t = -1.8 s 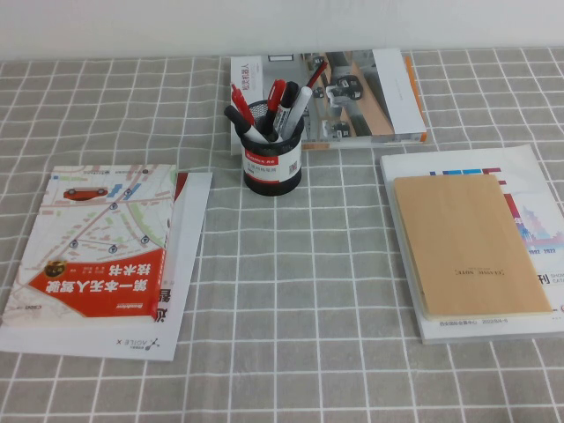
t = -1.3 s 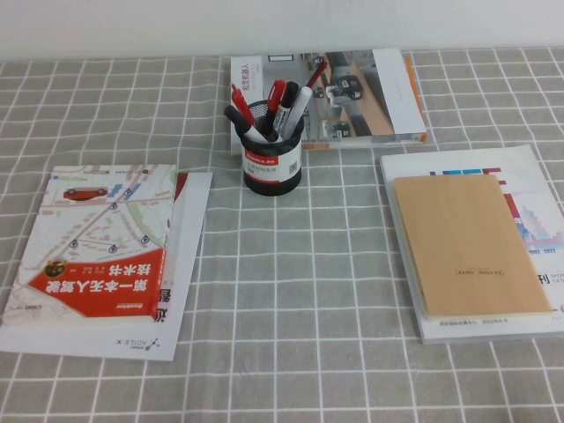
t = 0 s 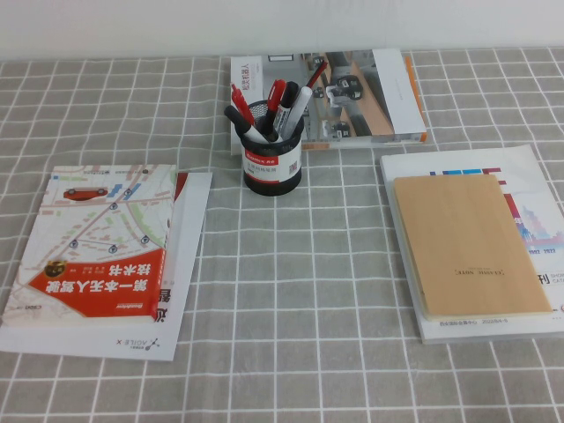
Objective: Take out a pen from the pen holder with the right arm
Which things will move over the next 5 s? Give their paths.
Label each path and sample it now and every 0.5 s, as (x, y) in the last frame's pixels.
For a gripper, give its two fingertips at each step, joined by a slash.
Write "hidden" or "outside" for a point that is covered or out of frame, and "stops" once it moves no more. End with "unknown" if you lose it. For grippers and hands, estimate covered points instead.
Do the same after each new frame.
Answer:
black robot gripper: outside outside outside (524, 229)/(530, 208) (376, 232)/(379, 196) (302, 164)/(311, 140) (256, 143)/(285, 121) (241, 138)/(279, 115) (245, 135)/(282, 111) stops

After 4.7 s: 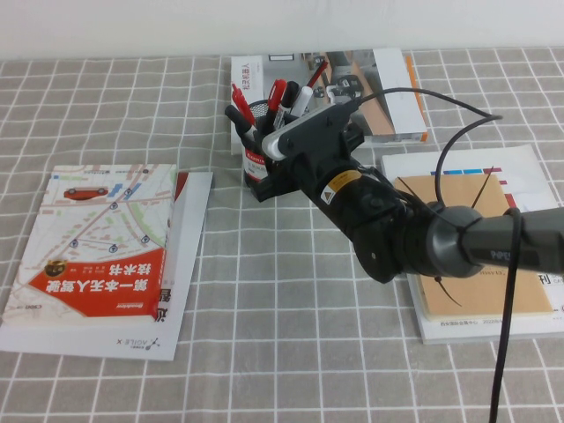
white whiteboard marker with black cap: (281, 141) (281, 141) (281, 141) (276, 140) (276, 133) (279, 110) (300, 97) (339, 199) (371, 260) (372, 267) (374, 274)
black robot gripper: (248, 137)/(286, 115) (249, 133)/(283, 110) (256, 128)/(279, 117) (263, 122)/(277, 114) (266, 114)/(278, 108) (271, 84)/(283, 78) (292, 55)/(304, 50) (335, 155)/(346, 151) (361, 214)/(373, 212) (358, 224)/(371, 222) (356, 234)/(369, 231)

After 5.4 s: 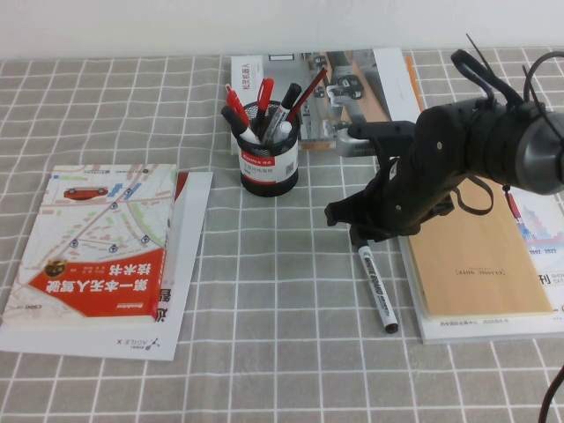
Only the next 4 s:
black robot gripper: (354, 241)/(368, 238) (358, 224)/(375, 219) (423, 207)/(440, 185) outside outside outside outside outside outside

